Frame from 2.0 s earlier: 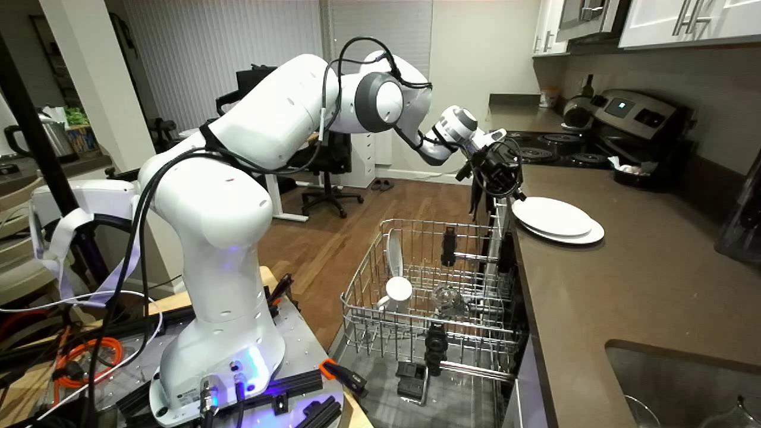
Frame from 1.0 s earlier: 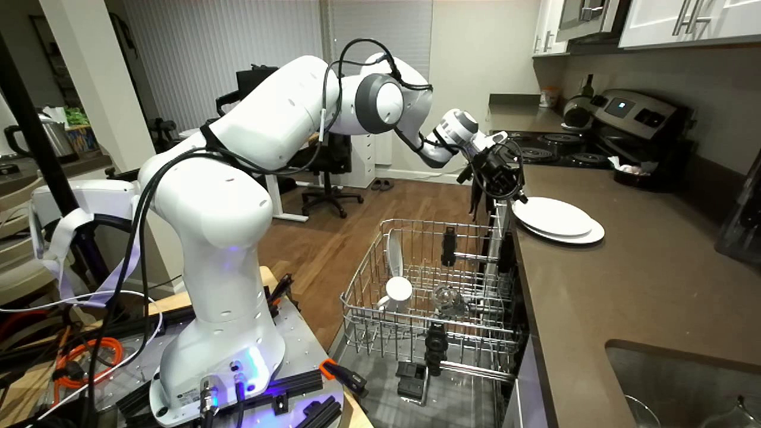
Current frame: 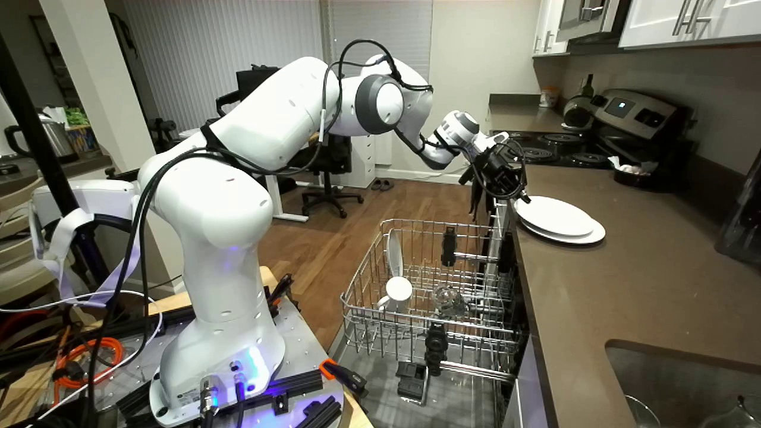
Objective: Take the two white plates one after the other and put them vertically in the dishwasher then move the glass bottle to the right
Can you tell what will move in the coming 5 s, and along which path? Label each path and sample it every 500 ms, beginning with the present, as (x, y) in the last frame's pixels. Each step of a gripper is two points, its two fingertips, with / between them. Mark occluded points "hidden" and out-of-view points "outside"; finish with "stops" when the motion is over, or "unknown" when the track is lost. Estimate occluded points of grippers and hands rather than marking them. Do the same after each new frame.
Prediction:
gripper: (530, 203)/(528, 204) (530, 202)/(528, 203) (529, 198)/(527, 200) (521, 184)/(520, 186) (515, 185)/(512, 188) (522, 190)/(517, 195) (530, 198)/(523, 204) (530, 201)/(522, 207) (530, 204)/(524, 209) (533, 205)/(528, 209) (534, 204)/(532, 206)

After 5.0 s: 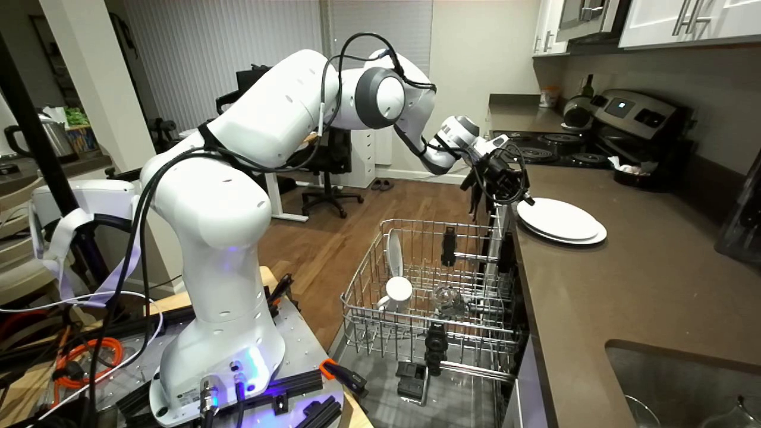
white plate: (558, 219) (558, 219) (555, 220) (550, 215) (545, 211) (538, 206) (510, 201) (477, 195) (461, 201) (446, 206) (433, 216)
gripper: (534, 204)/(532, 206) (534, 203)/(532, 205) (531, 205)/(530, 206) (528, 202)/(527, 203) (526, 198)/(525, 200) (516, 195)/(515, 196) (490, 190)/(489, 191) (459, 184)/(458, 186) (433, 181)/(432, 182) (432, 185)/(431, 185) (429, 193)/(428, 193)

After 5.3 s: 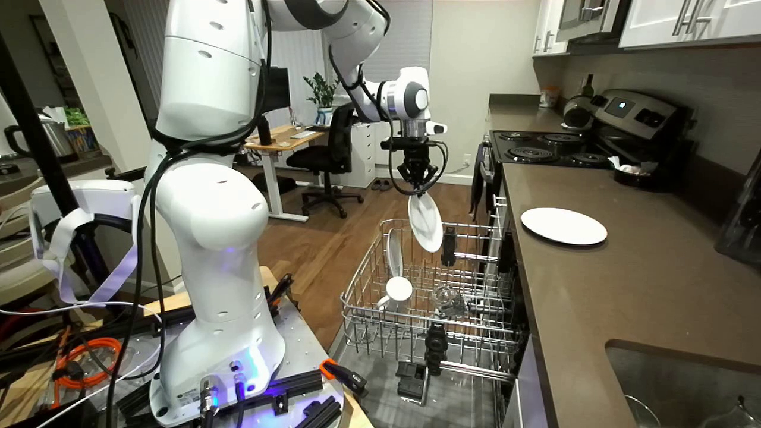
white plate: (426, 221) (409, 223) (403, 226) (404, 228) (405, 230) (401, 235) (399, 243) (400, 248) (401, 251) stops
gripper: (419, 196)/(418, 196) (405, 198)/(403, 197) (400, 201)/(399, 201) (404, 204)/(403, 204) (405, 206)/(404, 205) (401, 209)/(400, 208) (398, 217)/(397, 216) (399, 222)/(398, 222) (402, 227)/(400, 227) stops

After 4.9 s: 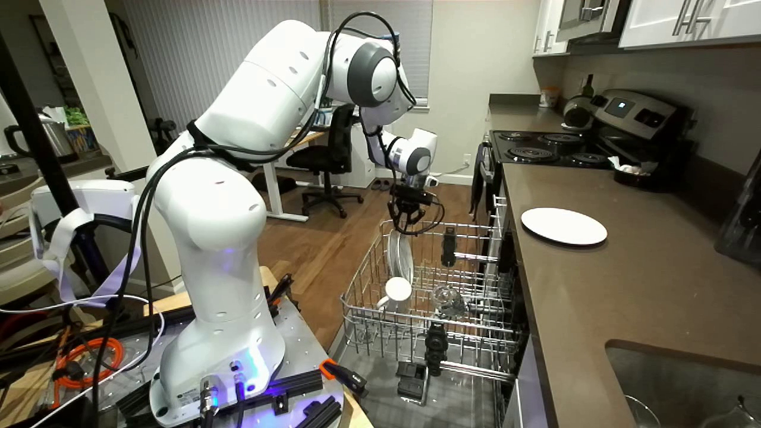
gripper: (404, 232)/(397, 230) (410, 230)/(399, 228) (425, 227)/(415, 224) (441, 232)/(421, 225) (444, 240)/(422, 231) (448, 255)/(428, 243) (455, 266)/(435, 253) (455, 265)/(435, 252) (456, 268)/(436, 255) (456, 290)/(437, 275) (451, 303)/(432, 287)

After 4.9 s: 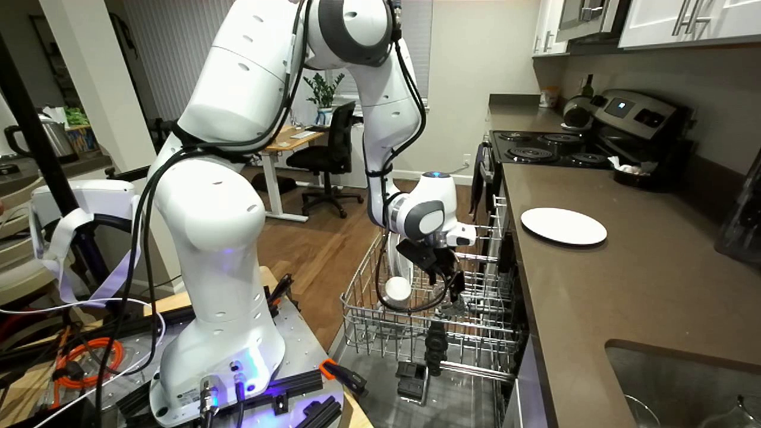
clear glass bottle: (448, 302) (448, 302) (448, 302) (448, 302) (450, 291) (452, 280) (454, 270) stops
gripper: (453, 300)/(433, 285) (449, 304)/(430, 287) (448, 306)/(432, 292) (449, 306)/(432, 291) (458, 296)/(440, 282) (466, 277)/(447, 266) (465, 269)/(446, 258) (464, 271)/(445, 261) (463, 271)/(444, 261) (463, 272)/(444, 261) (463, 278)/(441, 266)

